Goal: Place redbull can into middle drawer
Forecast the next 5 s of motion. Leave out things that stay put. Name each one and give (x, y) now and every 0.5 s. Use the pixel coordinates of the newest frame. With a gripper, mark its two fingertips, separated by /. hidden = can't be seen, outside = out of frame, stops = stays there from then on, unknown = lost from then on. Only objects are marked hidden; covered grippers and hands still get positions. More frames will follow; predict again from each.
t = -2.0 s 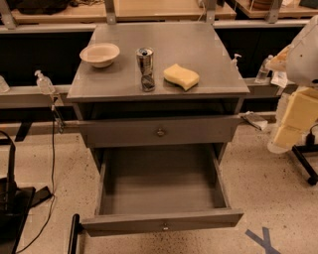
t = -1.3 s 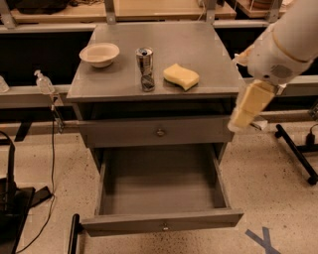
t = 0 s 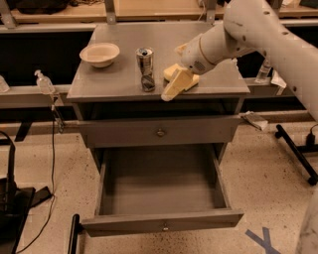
silver Red Bull can: (146, 69) (146, 69) (146, 69) (146, 69) (146, 69) (146, 69) (146, 69) (146, 69) (146, 68) (142, 66) (150, 62)
robot gripper with yellow fingers: (165, 98)/(176, 50) (156, 92)/(170, 47) (150, 88)/(165, 46) (146, 87)/(162, 46) (145, 86)/(161, 47) (144, 84)/(161, 46) (139, 80)/(158, 44) (135, 74)/(150, 47) (135, 67)/(142, 52) (133, 65)/(139, 49) (140, 63)/(146, 42)

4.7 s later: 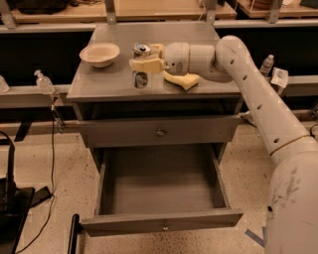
silver Red Bull can: (141, 65) (155, 61) (161, 63) (162, 70) (164, 76) (168, 79) (184, 109) (196, 135) (196, 145) (196, 155) (193, 166)
robot gripper with yellow fingers: (132, 64)/(138, 49) (144, 63)/(150, 39) (150, 66)/(157, 41) (152, 71)/(160, 48) (154, 77)/(163, 55) (158, 79)/(169, 58) (176, 110)/(184, 91) (189, 138)/(194, 120) (189, 149)/(194, 130) (188, 159)/(193, 141) (185, 170)/(189, 153)

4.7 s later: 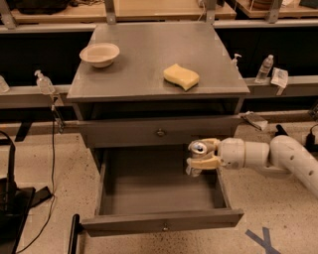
silver Red Bull can: (196, 158) (192, 170) (187, 182) (184, 183) (182, 186) (180, 187) (179, 185) (178, 186) stops
robot gripper with yellow fingers: (188, 163)/(192, 144) (184, 174)/(188, 157) (179, 186)/(183, 170) (177, 187)/(181, 171) (174, 189)/(178, 173) (173, 190)/(177, 175) (172, 188)/(177, 173) (171, 189)/(176, 171) (172, 197)/(178, 166) (174, 202)/(179, 162) (175, 199)/(180, 158)

